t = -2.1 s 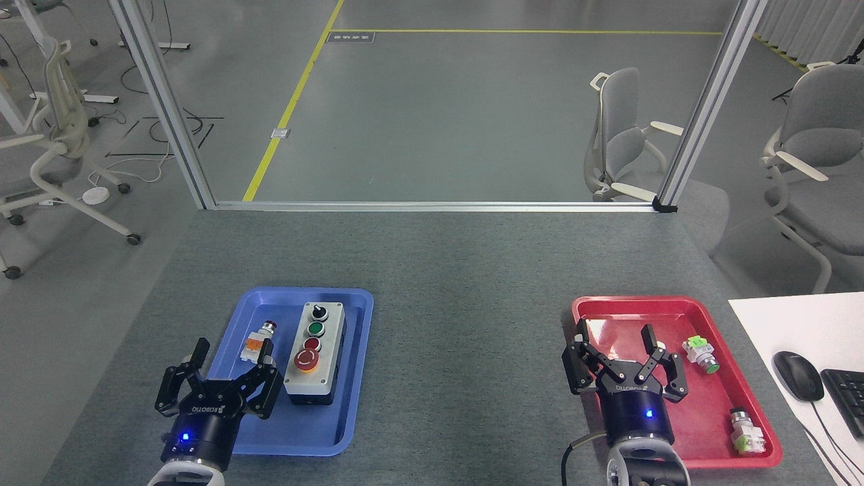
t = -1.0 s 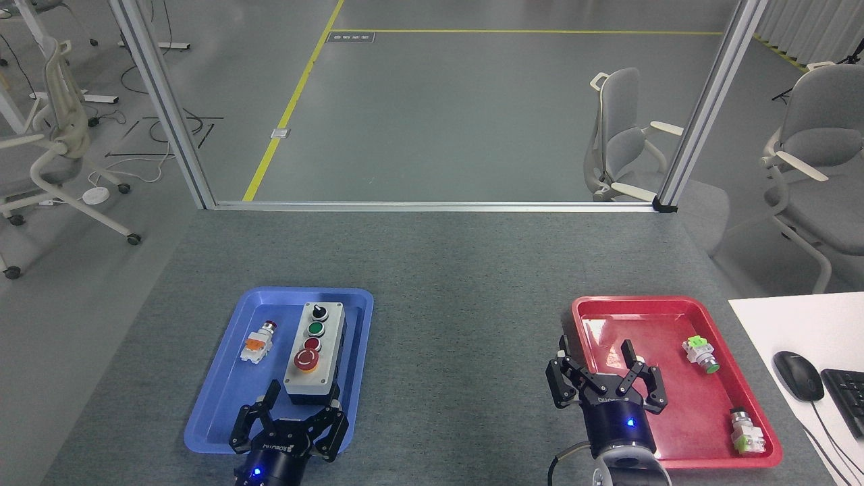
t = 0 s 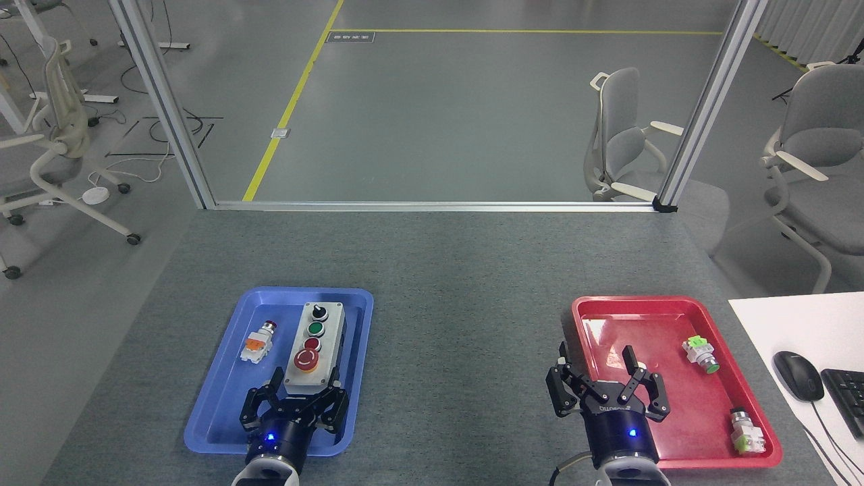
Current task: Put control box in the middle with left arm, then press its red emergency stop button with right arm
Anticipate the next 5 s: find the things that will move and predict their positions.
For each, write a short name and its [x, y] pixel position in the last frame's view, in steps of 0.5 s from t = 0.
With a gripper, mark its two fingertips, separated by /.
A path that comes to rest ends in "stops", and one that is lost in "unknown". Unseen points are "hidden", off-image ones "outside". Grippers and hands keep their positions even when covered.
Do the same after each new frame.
gray control box with buttons: [315, 351] [315, 351] [317, 349] [316, 347] [311, 318] [360, 313] [414, 331] [450, 344] [486, 354] [500, 366] [488, 360]
robot's left gripper: [279, 369]/[331, 368] [283, 370]/[333, 368] [291, 366]/[340, 363] [305, 355]/[320, 355] [307, 328]/[307, 328] [354, 324]/[354, 324] [410, 342]/[410, 342] [444, 349]/[444, 349] [489, 368]/[489, 368] [495, 376]/[495, 376] [469, 364]/[495, 375]
robot's right gripper: [621, 345]/[563, 343] [623, 344]/[565, 342] [629, 344]/[571, 342] [631, 346]/[573, 345] stops

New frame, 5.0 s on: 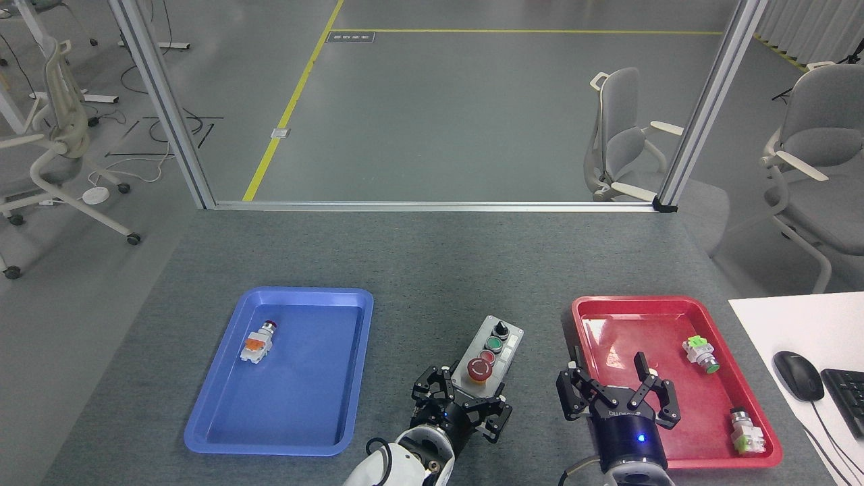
gray control box with buttons: [487, 359] [486, 358] [484, 363] [475, 367] stops
robot's left gripper: [467, 363]/[495, 376] [459, 361]/[500, 379] [459, 362]/[505, 384] [415, 365]/[462, 384] [315, 346]/[366, 356] [155, 309]/[211, 298] [157, 303]/[213, 291] [161, 303]/[216, 293] [173, 327]/[227, 318] [202, 350]/[253, 339] [203, 351]/[253, 339]
robot's right gripper: [632, 351]/[575, 348] [630, 352]/[572, 348] [629, 352]/[571, 348] [618, 352]/[565, 349] [592, 348]/[559, 347] [525, 349]/[525, 349] [477, 347]/[477, 347] [459, 357]/[459, 357] [458, 371]/[458, 371] [523, 339]/[477, 342] [617, 345]/[560, 344]

